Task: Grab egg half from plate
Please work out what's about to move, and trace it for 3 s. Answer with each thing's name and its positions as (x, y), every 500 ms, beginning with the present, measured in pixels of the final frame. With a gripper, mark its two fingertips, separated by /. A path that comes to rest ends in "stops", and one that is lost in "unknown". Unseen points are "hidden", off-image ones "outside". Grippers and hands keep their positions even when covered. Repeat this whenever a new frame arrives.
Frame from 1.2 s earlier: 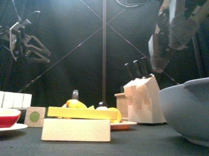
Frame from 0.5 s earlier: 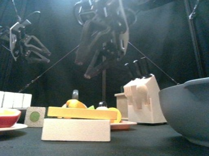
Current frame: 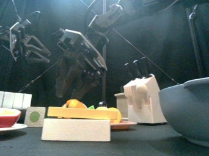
orange toy pepper: (76, 106) (77, 105) (81, 104) (84, 104) (86, 104) stops
salmon plate: (97, 124) (98, 124) (100, 124) (101, 124) (102, 124) stops
right gripper: (59, 96)/(73, 101) (61, 109)/(77, 111) (63, 113)/(79, 114) (65, 113)/(80, 114) (68, 110)/(84, 111) (69, 109)/(85, 110) (66, 115)/(82, 114)

